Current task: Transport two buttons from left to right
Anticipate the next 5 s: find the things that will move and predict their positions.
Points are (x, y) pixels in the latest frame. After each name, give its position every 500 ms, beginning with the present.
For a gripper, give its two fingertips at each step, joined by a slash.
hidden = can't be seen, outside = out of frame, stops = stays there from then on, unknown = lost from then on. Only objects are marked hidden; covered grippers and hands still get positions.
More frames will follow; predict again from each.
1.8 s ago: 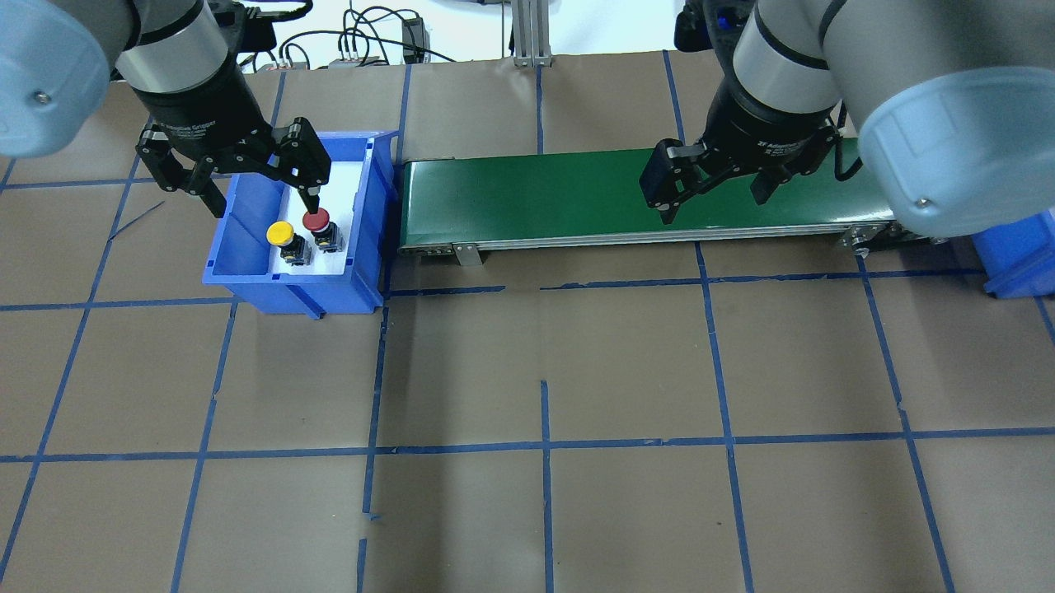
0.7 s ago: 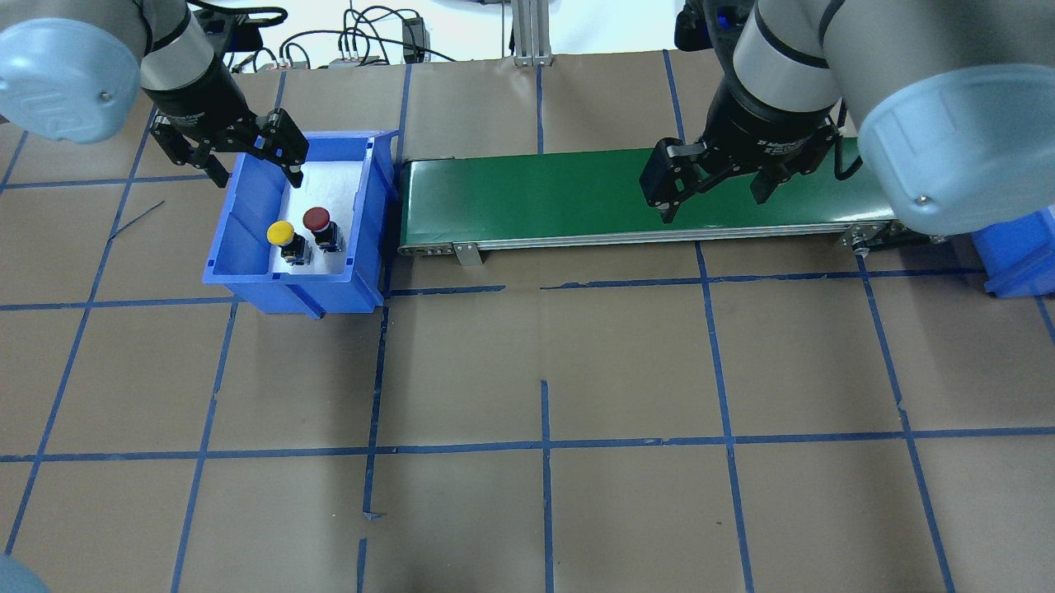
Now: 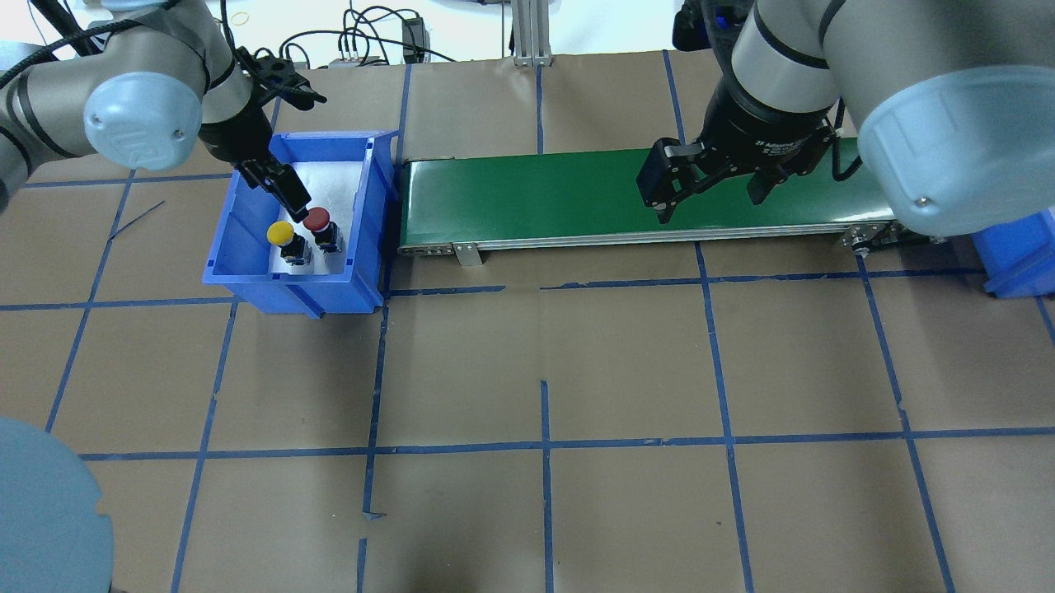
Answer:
red push button: (321, 229) (321, 229) (321, 229) (321, 229) (320, 227) (309, 209) (347, 200) (385, 191) (423, 181) (430, 184) (432, 182)
robot's left gripper: (256, 182)/(298, 213) (289, 203)/(311, 245) (314, 199)/(320, 246) (319, 199)/(318, 246) (320, 212)/(320, 237) (304, 197)/(305, 217) (331, 174)/(334, 196) (396, 164)/(399, 186) (418, 167)/(419, 187) (422, 168)/(424, 188) (419, 154)/(423, 191)
robot's right gripper: (664, 215)/(748, 199) (664, 215)/(749, 199) (663, 216)/(748, 199) (664, 216)/(749, 200) (664, 216)/(749, 199) (664, 215)/(749, 199) (663, 215)/(748, 198) (684, 196)/(772, 183) (731, 176)/(823, 168) (743, 186)/(836, 177) (742, 187)/(834, 179)

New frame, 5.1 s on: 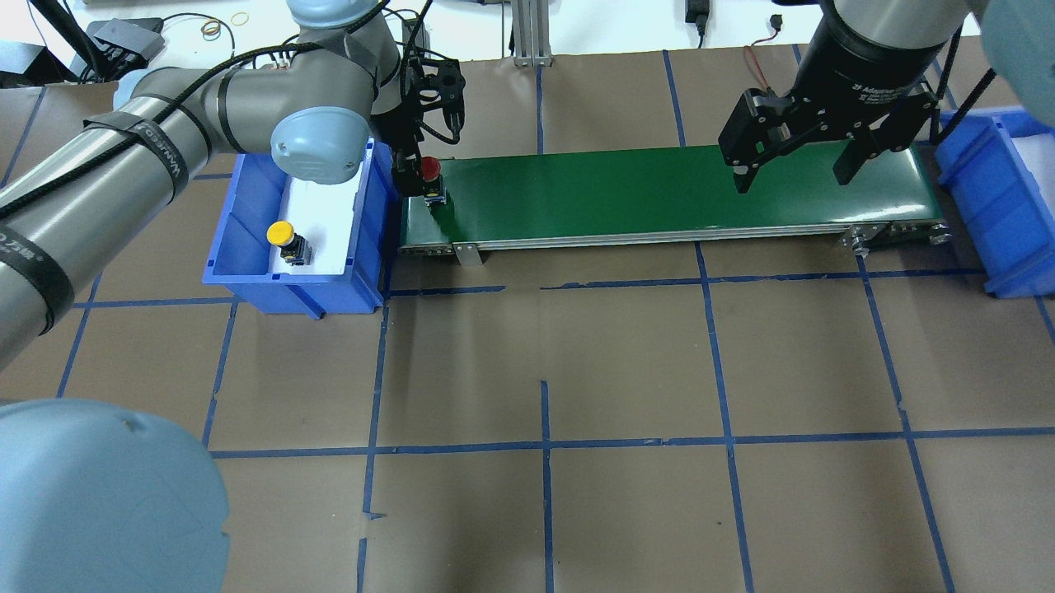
red push button: (432, 181) (438, 181) (447, 181) (455, 181) (462, 181) (470, 180) (478, 180) (487, 180) (496, 180) (503, 178) (511, 178)
yellow push button: (287, 242) (287, 242) (287, 242) (287, 242) (287, 242) (287, 240) (286, 232) (313, 200) (357, 154) (391, 162) (411, 173)
robot's left gripper: (415, 142)/(420, 188) (344, 120)/(357, 172) (262, 150)/(279, 196) (270, 199)/(274, 246) (278, 205)/(276, 252) (284, 208)/(280, 252) (287, 226)/(285, 247) (285, 194)/(284, 215) (352, 139)/(354, 163) (393, 139)/(396, 161) (405, 160)/(406, 181)
robot's right gripper: (742, 186)/(834, 179) (745, 185)/(836, 179) (746, 186)/(838, 180) (746, 187)/(838, 181) (757, 180)/(849, 173) (771, 174)/(864, 169) (775, 173)/(868, 165) (764, 186)/(853, 171) (764, 195)/(851, 179) (776, 197)/(859, 177) (777, 196)/(860, 177)

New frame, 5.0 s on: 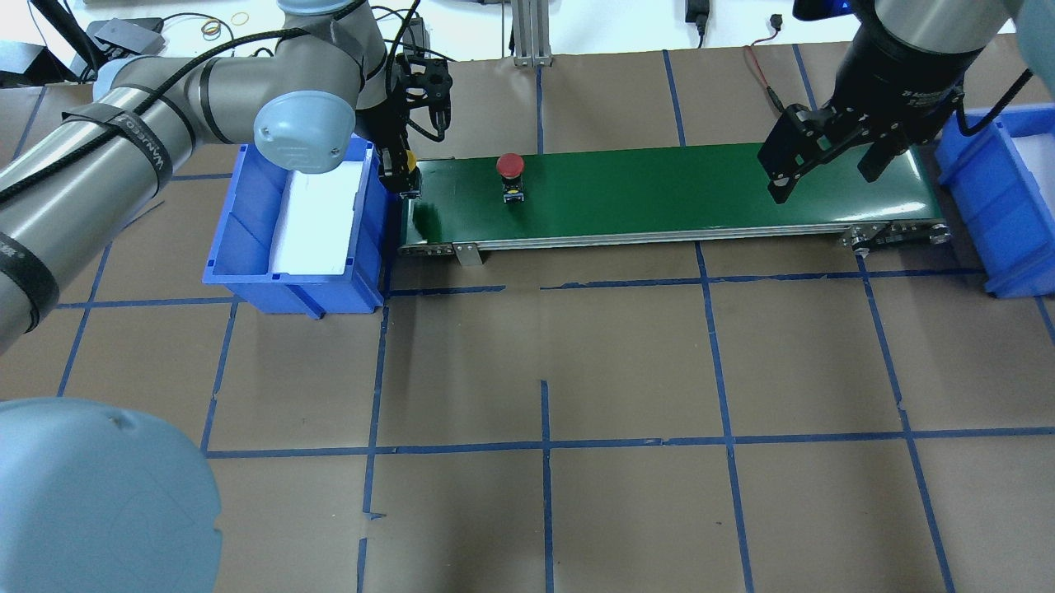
red push button: (511, 178) (519, 178) (528, 178) (534, 176) (547, 176) (555, 176) (563, 176) (572, 176) (582, 175) (592, 175) (601, 174)
yellow push button: (411, 173) (419, 178) (424, 181) (428, 181) (440, 180) (448, 180) (457, 179) (466, 178) (475, 178) (484, 178) (493, 177)
robot's left gripper: (404, 160)/(406, 181) (415, 164)/(417, 185) (415, 161)/(418, 192) (397, 141)/(403, 196) (326, 170)/(351, 229) (266, 202)/(328, 241) (195, 197)/(277, 207) (200, 221)/(288, 220) (196, 219)/(286, 215) (194, 214)/(282, 208) (197, 212)/(285, 206)
robot's right gripper: (777, 196)/(860, 177) (778, 196)/(861, 177) (777, 196)/(860, 176) (774, 199)/(855, 178) (775, 200)/(855, 178) (786, 197)/(866, 177) (795, 195)/(875, 175) (802, 198)/(883, 176) (811, 201)/(892, 177) (816, 201)/(895, 175) (864, 191)/(940, 164)

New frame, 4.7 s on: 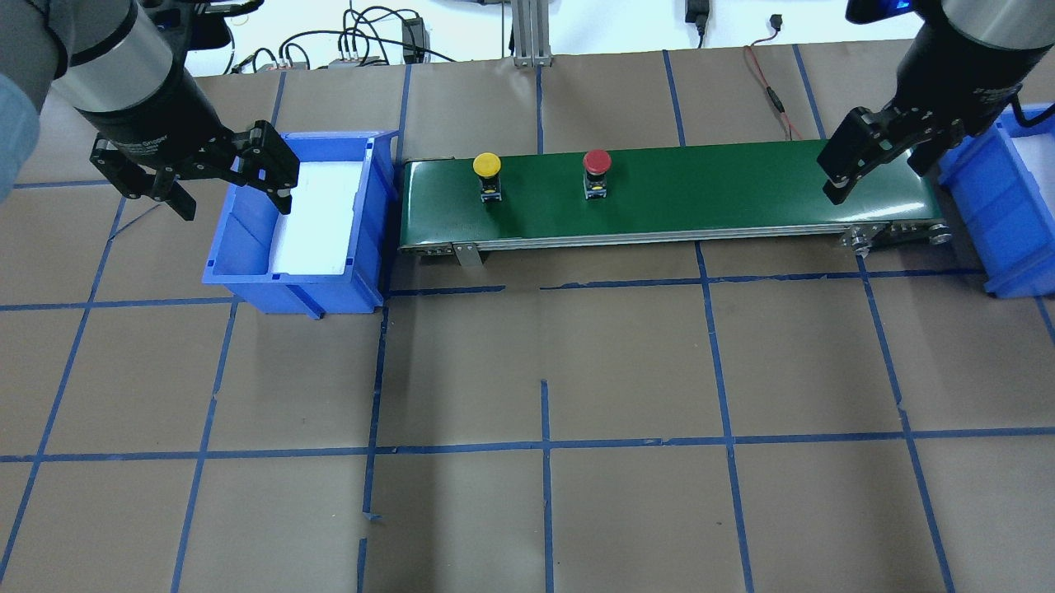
red push button: (597, 175) (605, 174) (613, 173) (621, 173) (630, 173) (638, 173) (647, 171) (656, 171) (665, 171) (674, 171) (684, 170)
yellow push button: (488, 178) (496, 177) (504, 176) (514, 176) (523, 176) (529, 176) (538, 175) (547, 175) (556, 175) (566, 174) (576, 173)
robot's right gripper: (830, 197)/(909, 171) (885, 189)/(954, 159) (970, 182)/(1014, 137) (1033, 143)/(1053, 90) (1005, 156)/(1018, 103) (954, 184)/(953, 132) (932, 195)/(921, 142) (923, 195)/(906, 142) (920, 190)/(901, 137) (912, 191)/(895, 138) (909, 193)/(892, 141)

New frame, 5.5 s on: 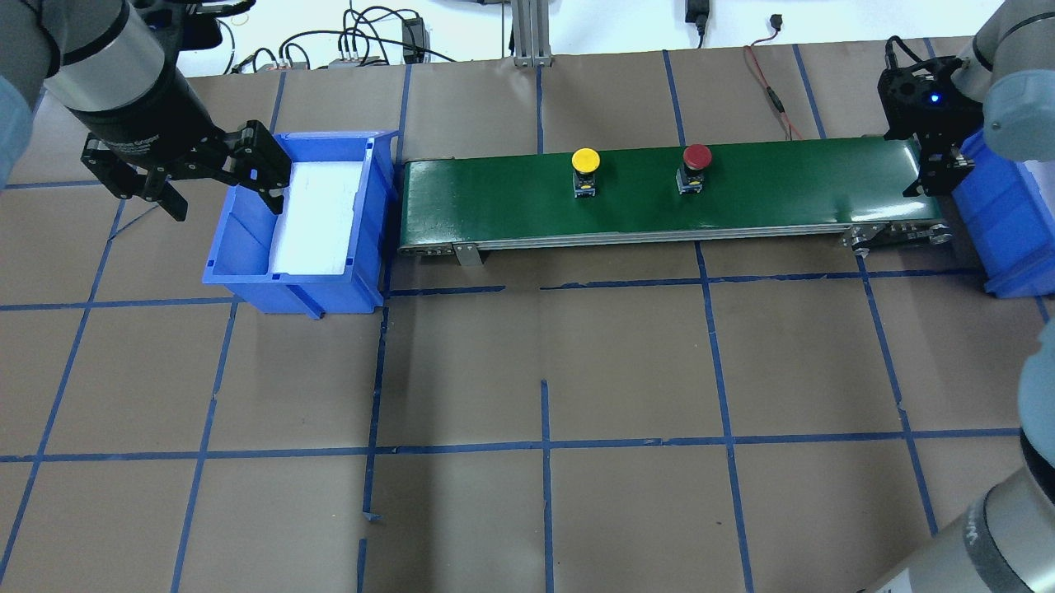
red push button: (694, 170) (703, 168) (711, 168) (719, 168) (729, 168) (738, 167) (747, 166) (757, 166) (767, 166) (775, 165) (785, 165)
yellow push button: (585, 173) (596, 173) (603, 172) (611, 171) (622, 171) (631, 171) (639, 171) (648, 170) (658, 170) (666, 169) (676, 168)
robot's left gripper: (188, 212)/(277, 206) (189, 213)/(277, 207) (190, 218)/(279, 212) (194, 226)/(282, 220) (188, 220)/(276, 214) (184, 213)/(273, 207) (189, 202)/(277, 194) (195, 199)/(283, 190) (206, 201)/(293, 189) (222, 221)/(308, 206) (220, 211)/(305, 197)

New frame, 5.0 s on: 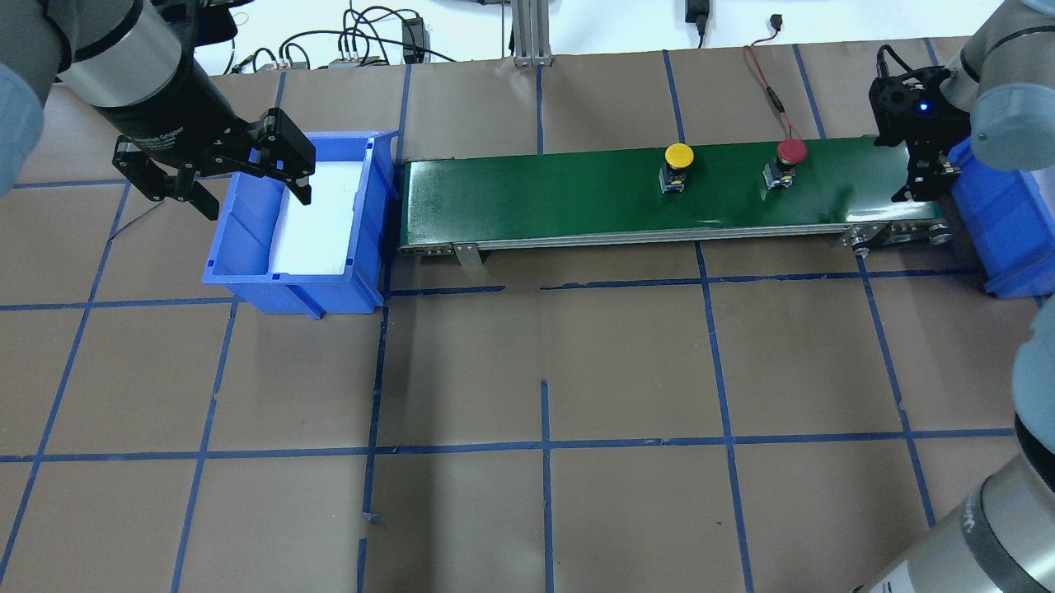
red push button: (785, 165) (791, 165) (802, 163) (810, 163) (819, 163) (829, 161) (838, 161) (845, 162) (853, 162) (862, 163) (867, 163)
yellow push button: (676, 168) (682, 168) (693, 168) (702, 168) (710, 166) (720, 166) (729, 166) (737, 165) (745, 164) (754, 163) (760, 163)
robot's left gripper: (220, 212)/(305, 197) (221, 215)/(303, 200) (238, 221)/(317, 214) (225, 217)/(305, 219) (211, 218)/(296, 217) (215, 223)/(301, 216) (187, 201)/(277, 196) (181, 201)/(272, 194) (195, 199)/(284, 192) (190, 194)/(279, 187) (222, 203)/(308, 191)
robot's right gripper: (898, 197)/(882, 146) (897, 197)/(882, 145) (898, 194)/(883, 143) (899, 187)/(884, 136) (901, 180)/(886, 128) (899, 181)/(884, 130) (887, 184)/(871, 133) (871, 187)/(854, 137) (867, 188)/(851, 138) (866, 188)/(850, 142) (862, 177)/(854, 155)

